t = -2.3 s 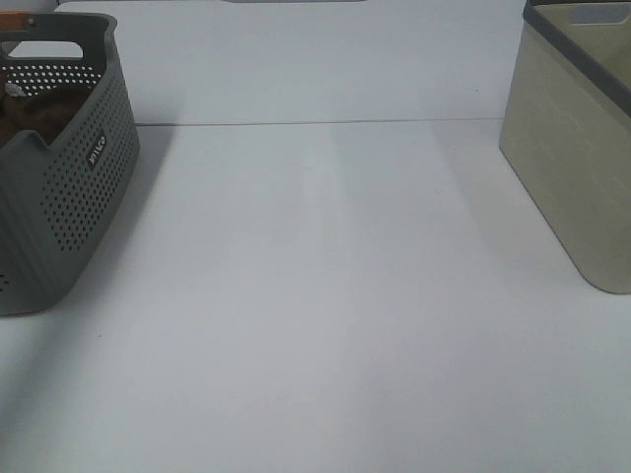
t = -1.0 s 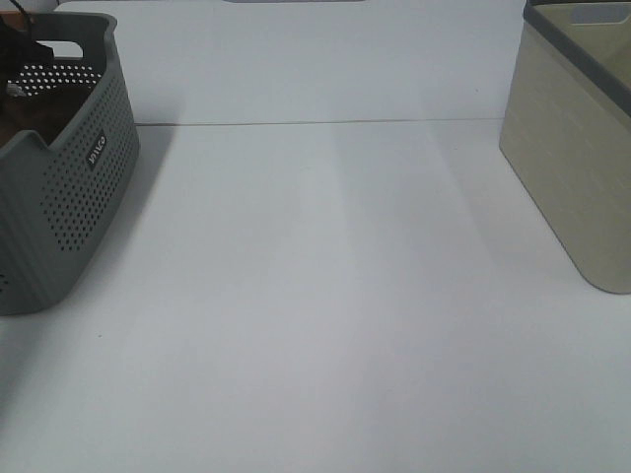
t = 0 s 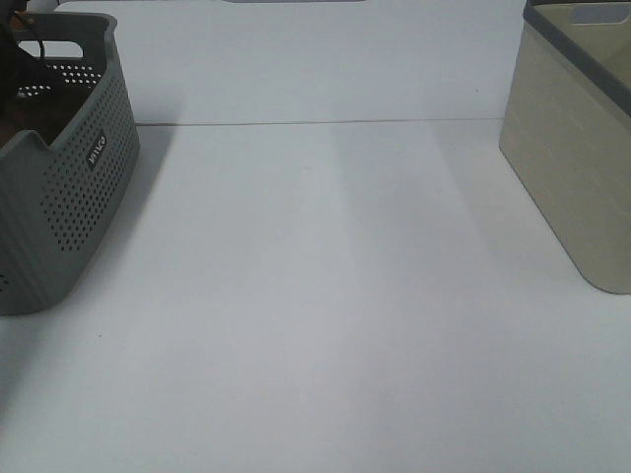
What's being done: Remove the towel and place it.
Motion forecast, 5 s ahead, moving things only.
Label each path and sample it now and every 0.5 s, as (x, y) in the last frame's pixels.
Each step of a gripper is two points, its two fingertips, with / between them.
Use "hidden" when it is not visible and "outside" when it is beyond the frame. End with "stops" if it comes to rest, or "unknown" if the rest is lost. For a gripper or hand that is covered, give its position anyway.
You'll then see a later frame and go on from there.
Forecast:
brown towel: (36, 114) (35, 111) (36, 93) (43, 66) (78, 58) (178, 63) (234, 77) (256, 90) (265, 95) (267, 92) (268, 89)
right gripper: outside outside outside outside outside outside (576, 301)/(580, 325) (459, 153)/(457, 168) (415, 123)/(412, 136) (371, 133)/(369, 145) (369, 143)/(367, 153)

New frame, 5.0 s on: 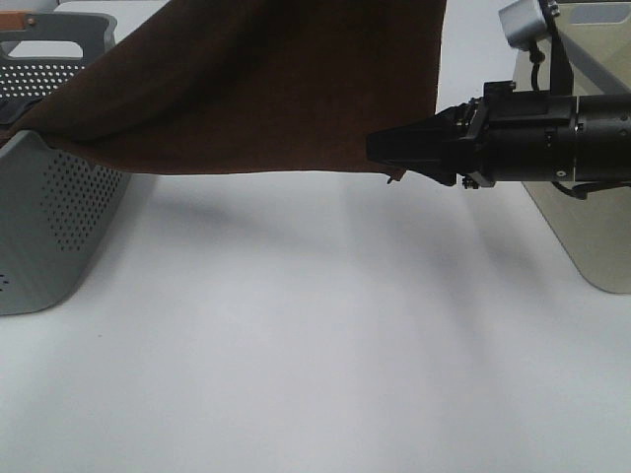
brown towel: (268, 89) (282, 88) (296, 87) (307, 79) (335, 101) (361, 119) (367, 80) (367, 62) (366, 82) (359, 103) (358, 151)
left gripper: outside outside outside outside outside outside outside outside outside (206, 31)/(215, 31) (187, 121)/(199, 120)
right gripper: (369, 143)/(367, 153) (398, 100)/(400, 110) (428, 56)/(433, 67) outside outside outside outside outside outside outside (471, 86)/(480, 91)

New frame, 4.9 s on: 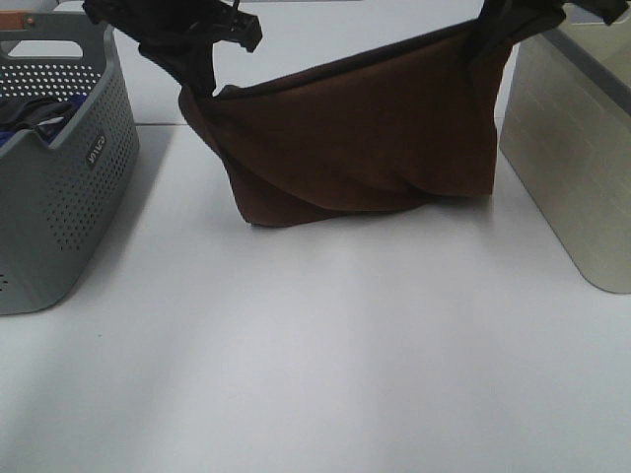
brown towel: (359, 136) (354, 193) (333, 276) (329, 321) (328, 335) stops
left gripper: (199, 96)/(210, 95) (154, 197)/(167, 194) (101, 379)/(120, 375) outside outside outside (83, 190)/(167, 204) (115, 152)/(185, 158) (165, 149)/(224, 152) (193, 160)/(246, 162) (200, 161)/(251, 164)
right gripper: (467, 55)/(476, 59) (480, 174)/(491, 180) (493, 320)/(506, 330) (516, 390)/(531, 399) (510, 413)/(571, 405) (483, 341)/(563, 327) (446, 215)/(521, 204) (415, 150)/(480, 139) (405, 152)/(460, 143) (409, 167)/(453, 160) (414, 186)/(446, 181)

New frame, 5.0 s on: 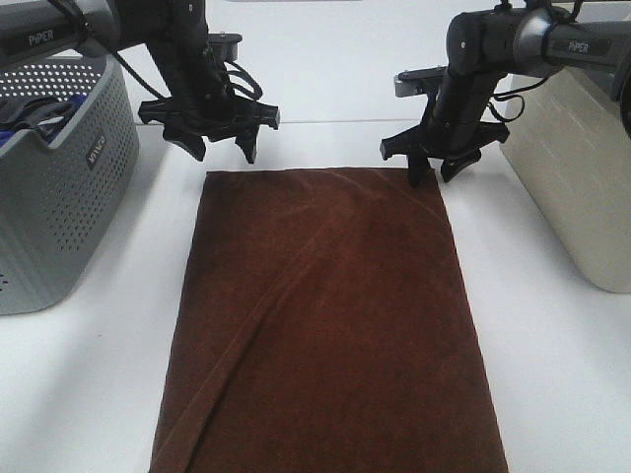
brown towel: (328, 337) (328, 336) (329, 336) (328, 336) (323, 333) (322, 309) (319, 302) (316, 304) (318, 301) (318, 297) (318, 305)
left gripper: (200, 161)/(251, 164) (195, 159)/(247, 164) (190, 176)/(236, 179) (216, 189)/(230, 190) (220, 176)/(230, 176) (222, 124)/(231, 124) (228, 105)/(237, 104) (235, 104)/(244, 104) (236, 109)/(245, 109) (232, 108)/(241, 109) (230, 103)/(247, 106)
right gripper: (414, 186)/(446, 181) (423, 186)/(433, 185) (428, 189)/(435, 188) (430, 190)/(437, 189) (432, 179)/(439, 178) (429, 123)/(436, 122) (420, 102)/(428, 101) (410, 102)/(418, 101) (404, 99)/(412, 99) (400, 98)/(409, 98) (401, 102)/(416, 102)

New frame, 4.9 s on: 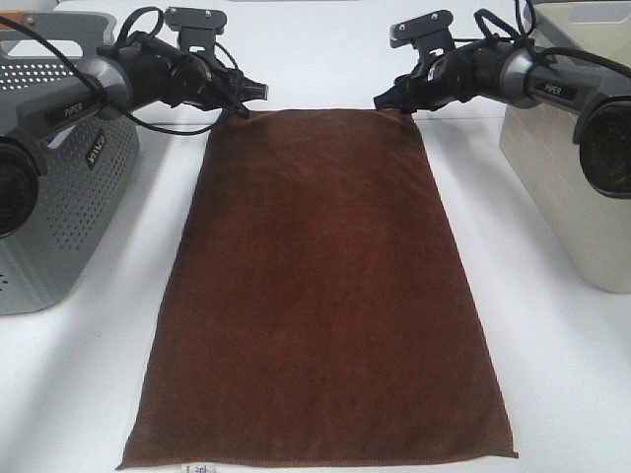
left gripper: (235, 112)/(246, 115) (217, 77)/(250, 80) outside outside outside outside outside outside outside outside outside
right gripper: (401, 110)/(410, 111) (399, 79)/(430, 76) outside outside outside outside outside outside outside outside outside

